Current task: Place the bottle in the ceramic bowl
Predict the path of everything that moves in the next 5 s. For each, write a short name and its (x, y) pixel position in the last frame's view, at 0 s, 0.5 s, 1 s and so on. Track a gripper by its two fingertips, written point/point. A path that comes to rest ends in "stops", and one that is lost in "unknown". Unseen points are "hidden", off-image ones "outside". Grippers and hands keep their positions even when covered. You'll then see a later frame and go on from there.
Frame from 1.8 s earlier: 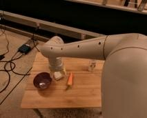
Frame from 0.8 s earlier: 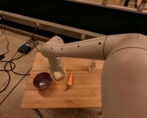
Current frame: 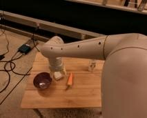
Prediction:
robot's right gripper: (52, 77)/(66, 76) (52, 77)/(66, 76) (53, 77)/(67, 75) (59, 73)/(73, 72) (68, 69)/(81, 69) (75, 65)/(88, 66) (82, 63)/(95, 64) (87, 61)/(100, 63) (88, 58)/(100, 60) (88, 56)/(100, 58) (88, 57)/(100, 58)

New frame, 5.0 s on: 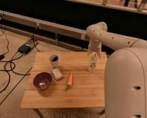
small clear plastic bottle: (93, 63) (93, 63) (93, 62) (92, 61) (85, 63) (77, 65) (68, 66) (59, 68) (51, 69) (45, 71) (44, 73)
robot's right gripper: (88, 57)/(100, 58) (90, 58)/(98, 59) (94, 58)/(95, 58) (93, 57)/(94, 57) (87, 59)/(88, 59) (77, 61)/(78, 61) (67, 63)/(68, 63) (58, 66)/(59, 66) (50, 65)/(51, 65) (44, 66)/(45, 66) (43, 69)/(44, 68)

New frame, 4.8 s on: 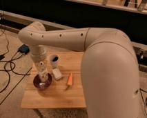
small clear plastic bottle: (43, 73) (44, 74) (45, 75) (45, 76) (44, 76) (45, 77) (45, 79) (45, 78) stops
robot's right gripper: (43, 68)/(44, 68) (45, 70)/(46, 69) (45, 70)/(46, 70) (42, 72)/(47, 70) (37, 74)/(50, 68) (35, 75)/(51, 68) (35, 75)/(51, 68) (35, 75)/(51, 67) (35, 74)/(52, 66) (36, 71)/(53, 65) (36, 72)/(52, 65)

